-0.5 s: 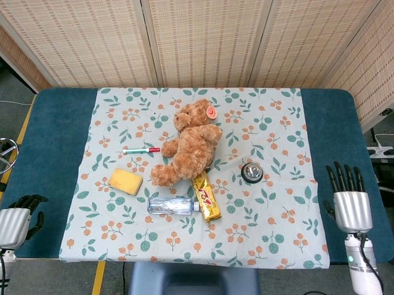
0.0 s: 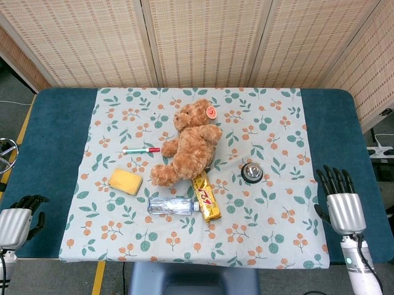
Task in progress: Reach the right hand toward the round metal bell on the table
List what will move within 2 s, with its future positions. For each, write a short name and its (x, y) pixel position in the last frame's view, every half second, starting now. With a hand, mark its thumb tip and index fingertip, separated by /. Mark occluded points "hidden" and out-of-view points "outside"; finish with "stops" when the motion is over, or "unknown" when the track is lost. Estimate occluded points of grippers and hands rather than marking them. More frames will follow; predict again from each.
right robot hand: (316, 205)/(318, 170) (280, 188)/(269, 164) (243, 171)/(233, 159) (241, 173)/(229, 158) (253, 173)/(238, 154)

